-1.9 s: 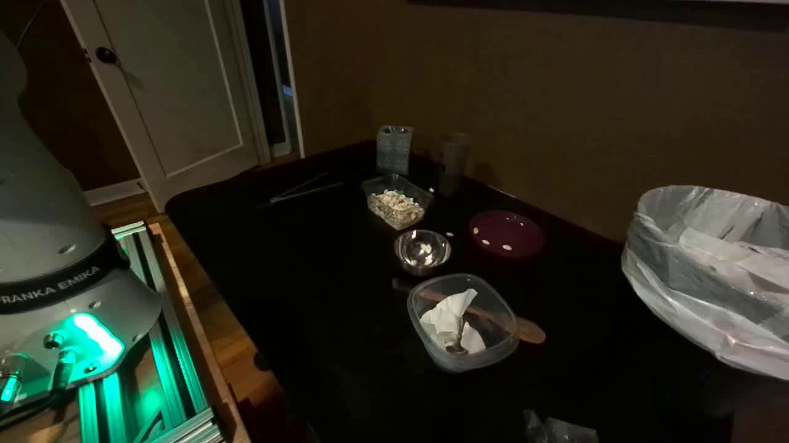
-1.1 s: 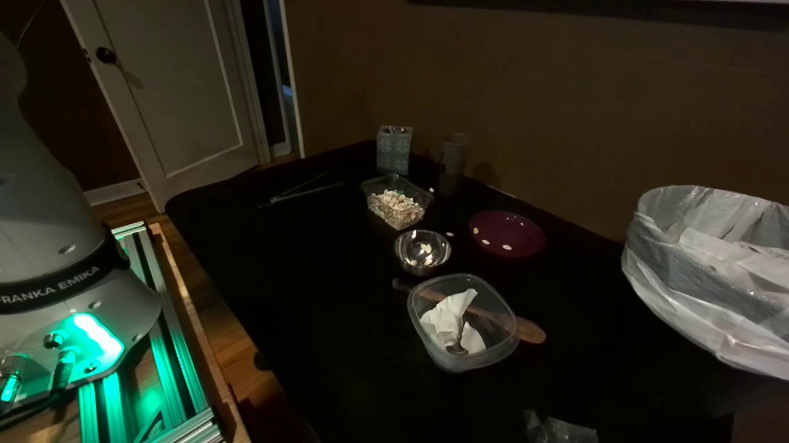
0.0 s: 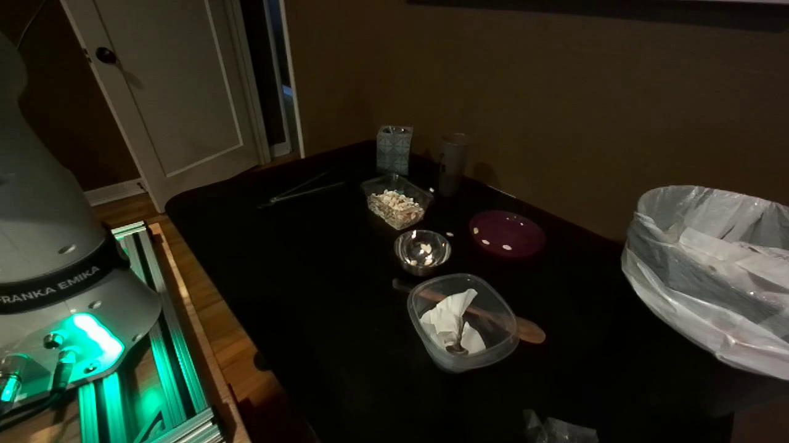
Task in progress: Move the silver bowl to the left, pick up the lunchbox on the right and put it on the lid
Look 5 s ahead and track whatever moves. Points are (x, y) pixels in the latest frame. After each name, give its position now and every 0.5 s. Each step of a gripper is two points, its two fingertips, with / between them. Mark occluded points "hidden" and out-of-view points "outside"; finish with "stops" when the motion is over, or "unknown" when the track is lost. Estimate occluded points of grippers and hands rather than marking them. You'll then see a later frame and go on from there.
gripper: outside outside outside (375, 124)/(366, 109) (366, 150)/(357, 133) (386, 176)/(368, 160) (400, 196)/(377, 181) (402, 210)/(378, 194) (404, 219)/(380, 203) (413, 223)/(386, 209) (415, 240)/(396, 229)

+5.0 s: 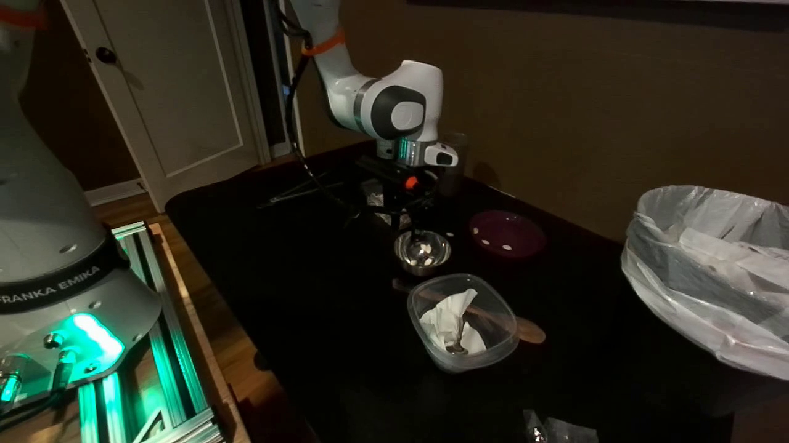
silver bowl: (423, 252) (426, 251) (410, 226) (393, 200) (376, 174) (356, 158) (336, 142) (328, 142) (320, 146) (307, 156) (302, 162)
gripper: (415, 240)/(396, 229) (410, 243)/(406, 241) (417, 231)/(416, 231) (400, 202)/(399, 201) (353, 174)/(352, 174) (352, 173)/(351, 173) (317, 145)/(316, 146) (303, 147)/(302, 147) (301, 148)/(300, 149) (289, 162)/(288, 162) (293, 165)/(287, 170)

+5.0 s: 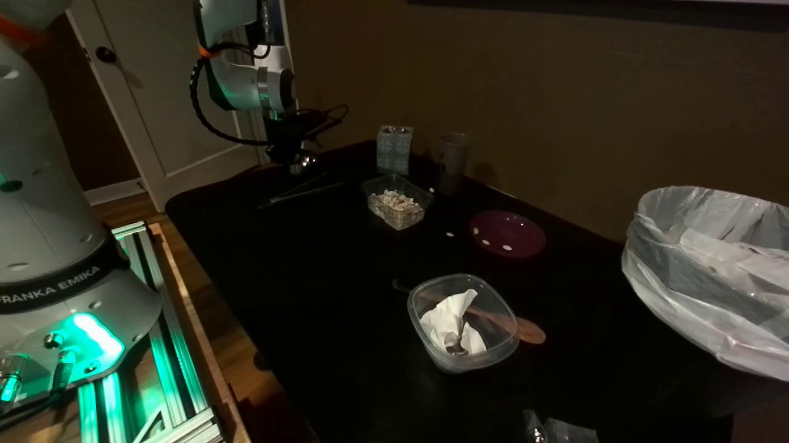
clear plastic lunchbox with napkin: (462, 322) (462, 322) (462, 322) (462, 322) (462, 322) (462, 322) (462, 322) (462, 322) (462, 322) (458, 320) (456, 307)
gripper: (293, 165)/(287, 170) (303, 146)/(287, 158) (328, 110)/(304, 127) (341, 104)/(315, 120) (397, 120)/(365, 133) (427, 154)/(391, 165) (411, 173)/(377, 182) (450, 206)/(417, 205) (459, 273)/(433, 256) (425, 284)/(416, 263) (434, 280)/(431, 272)

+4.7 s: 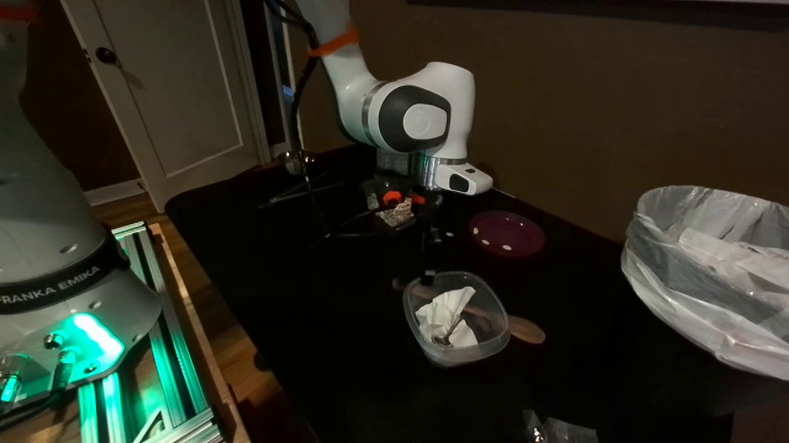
clear plastic lunchbox with napkin: (456, 319) (455, 302) (453, 272) (448, 223) (450, 184) (467, 174) (484, 164) (496, 172) (507, 199) (509, 205) (510, 212)
gripper: (428, 283)/(421, 266) (436, 277)/(435, 273) (440, 240)/(439, 239) (414, 185)/(412, 185) (416, 173)/(414, 173) (442, 148)/(440, 148) (462, 147)/(460, 147) (467, 158)/(465, 158) (483, 185)/(481, 185) (483, 190)/(481, 190) (485, 197)/(483, 196)

